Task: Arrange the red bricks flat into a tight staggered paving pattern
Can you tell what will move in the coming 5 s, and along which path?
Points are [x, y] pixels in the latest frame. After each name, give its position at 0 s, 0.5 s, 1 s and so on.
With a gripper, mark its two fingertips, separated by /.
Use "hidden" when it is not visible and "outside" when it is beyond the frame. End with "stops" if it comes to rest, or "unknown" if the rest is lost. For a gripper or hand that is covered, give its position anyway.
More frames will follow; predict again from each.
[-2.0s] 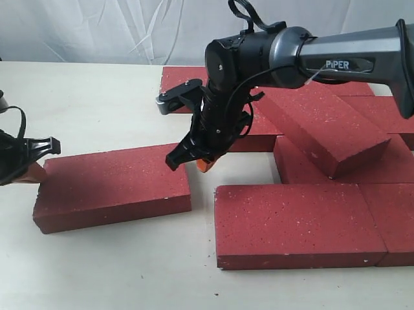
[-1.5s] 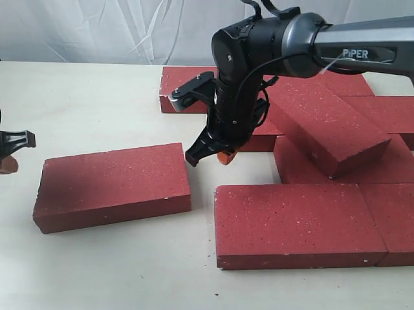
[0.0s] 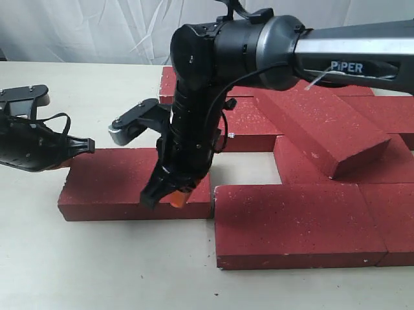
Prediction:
red brick: [137, 183] [137, 181] [138, 180] [138, 180] [138, 180] [140, 181] [141, 179] [142, 175] stops
robot's left gripper: [71, 162]/[71, 162] [71, 162]/[71, 162] [59, 150]/[59, 150] [53, 176]/[53, 176] [68, 170]/[68, 170] [75, 165]/[75, 165] [75, 164]/[75, 164] [74, 160]/[74, 160] [60, 151]/[60, 151] [63, 162]/[63, 162] [76, 165]/[76, 165]
robot's right gripper: [174, 203]/[174, 203] [186, 219]/[186, 219] [181, 205]/[181, 205] [228, 149]/[228, 149] [203, 158]/[203, 158] [170, 216]/[170, 216] [176, 218]/[176, 218] [180, 210]/[180, 210] [176, 198]/[176, 198] [226, 145]/[226, 145] [217, 159]/[217, 159]

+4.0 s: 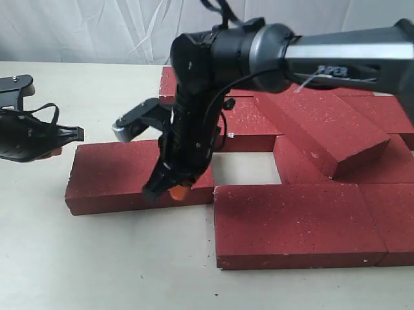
red brick: [142, 175] [143, 174] [144, 173] [144, 172] [144, 171] [144, 171] [159, 170] [174, 169] [186, 168] [196, 168] [205, 168]
robot's left gripper: [60, 151]/[60, 151] [63, 162]/[63, 162] [76, 165]/[76, 165] [86, 158]/[86, 158] [86, 158]/[86, 158] [79, 164]/[80, 164] [100, 164]/[100, 164] [111, 159]/[111, 159] [125, 164]/[125, 164] [127, 164]/[127, 164] [144, 164]/[144, 164]
robot's right gripper: [176, 198]/[176, 198] [226, 145]/[226, 145] [217, 159]/[217, 159] [218, 163]/[218, 163] [216, 152]/[216, 152] [259, 141]/[259, 141] [260, 149]/[260, 149] [260, 147]/[260, 147] [260, 147]/[260, 147] [264, 149]/[264, 149] [265, 142]/[265, 142]

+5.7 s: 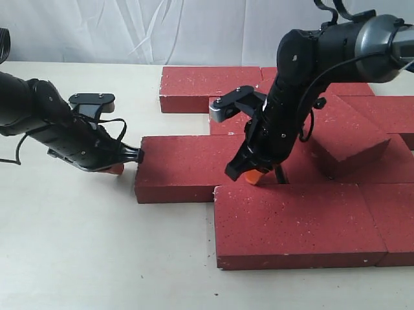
red brick: [208, 168] [211, 168] [217, 167] stops
red brick: [320, 125] [320, 125] [320, 125] [320, 125] [320, 125] [320, 125] [320, 125] [320, 125] [320, 125] [309, 125] [272, 126]
robot's left gripper: [121, 171]/[121, 171] [133, 154]/[133, 154] [152, 160]/[152, 160] [148, 156]/[148, 156] [115, 138]/[115, 138] [114, 138]/[114, 138] [110, 114]/[111, 114] [141, 69]/[141, 69] [173, 89]/[173, 89] [141, 102]/[141, 102] [104, 123]/[105, 123]
robot's right gripper: [249, 180]/[249, 180] [265, 131]/[265, 131] [277, 126]/[277, 126] [276, 125]/[276, 125] [246, 138]/[246, 138] [244, 145]/[244, 145] [254, 106]/[254, 106] [373, 108]/[373, 108] [389, 99]/[389, 99] [368, 100]/[368, 100] [306, 117]/[306, 117]

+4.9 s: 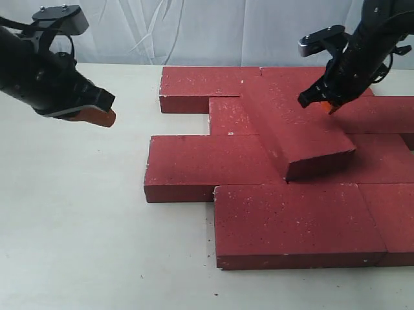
red brick: [294, 125] [219, 130] [198, 135] [195, 134] [193, 133] [193, 133] [192, 134] [191, 134] [190, 134] [188, 130] [183, 116]
robot's left gripper: [112, 121]/[113, 121] [88, 123]/[88, 123] [136, 120]/[136, 120] [165, 130]/[165, 130] [117, 125]/[118, 125] [139, 136]/[139, 136] [157, 148]/[158, 148] [166, 145]/[166, 145] [158, 161]/[158, 161] [102, 120]/[103, 120] [99, 111]/[99, 111]
robot's right gripper: [322, 114]/[322, 114] [241, 129]/[241, 129] [260, 109]/[260, 109] [238, 118]/[238, 118] [245, 91]/[245, 91] [240, 111]/[240, 111] [227, 107]/[227, 107] [203, 75]/[203, 75] [219, 83]/[219, 83] [256, 158]/[256, 158] [252, 119]/[252, 119]

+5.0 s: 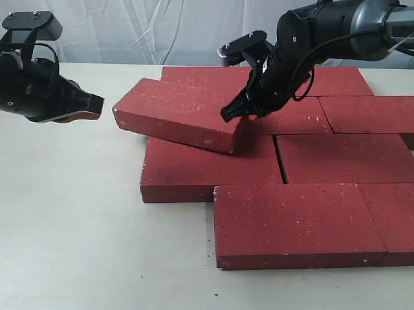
red brick: [183, 116] [181, 111] [177, 112] [146, 104] [114, 96] [89, 92] [86, 108] [84, 125] [83, 131] stops
robot's left gripper: [99, 111]/[99, 111] [95, 108]/[95, 108] [110, 106]/[110, 105] [113, 117]/[113, 117] [86, 90]/[86, 90] [19, 100]/[19, 100] [6, 117]/[6, 117] outside outside outside outside
robot's right gripper: [252, 119]/[252, 119] [264, 104]/[264, 104] [244, 107]/[244, 107] [238, 107]/[238, 107] [215, 91]/[215, 91] [153, 87]/[153, 87] [148, 111]/[148, 111] [176, 99]/[176, 99] [191, 72]/[191, 72] [236, 104]/[236, 104] [261, 146]/[261, 146]

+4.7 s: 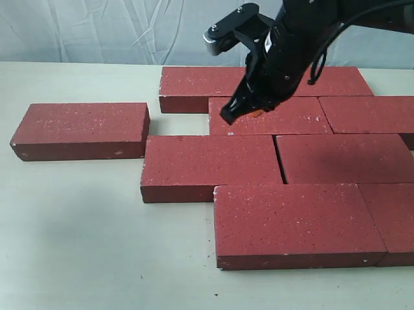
red brick: [83, 131] [83, 131] [83, 131] [86, 129] [94, 124] [96, 122] [97, 124] [98, 126] [103, 125] [119, 124] [136, 124]
robot's left gripper: outside outside [3, 136]/[4, 136] [27, 137]/[28, 137] [26, 127]/[26, 127] [12, 129]/[12, 129] [18, 128]/[19, 128] [22, 127]/[22, 127] [38, 134]/[39, 134] [58, 132]/[58, 131] [76, 129]/[77, 129]
robot's right gripper: [252, 113]/[252, 113] [246, 146]/[246, 146] [220, 147]/[220, 147] [175, 157]/[175, 157] [118, 154]/[118, 154] [128, 143]/[128, 143] [132, 140]/[132, 140] [131, 143]/[131, 143] [181, 101]/[181, 101] [213, 96]/[213, 96] [255, 99]/[255, 99]

